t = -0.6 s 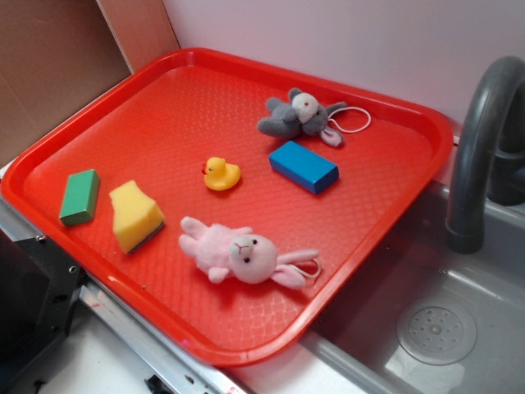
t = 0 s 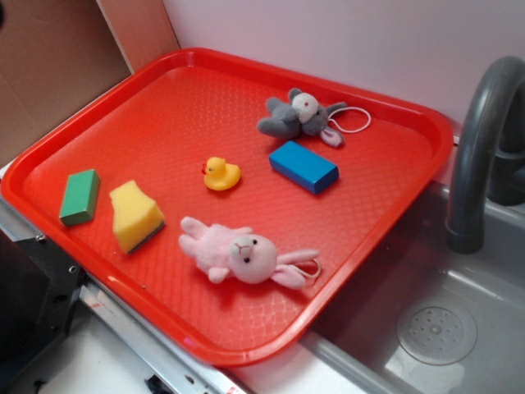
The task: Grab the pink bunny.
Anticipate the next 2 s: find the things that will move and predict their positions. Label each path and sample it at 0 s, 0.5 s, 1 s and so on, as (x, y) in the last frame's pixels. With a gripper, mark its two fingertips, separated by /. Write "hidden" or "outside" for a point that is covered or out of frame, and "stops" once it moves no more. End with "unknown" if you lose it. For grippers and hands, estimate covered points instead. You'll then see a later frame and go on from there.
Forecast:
robot's right gripper: outside/(9, 24) (126, 37)/(110, 99) (226, 171)/(179, 239) (228, 199)/(190, 261) (251, 227)/(214, 286)

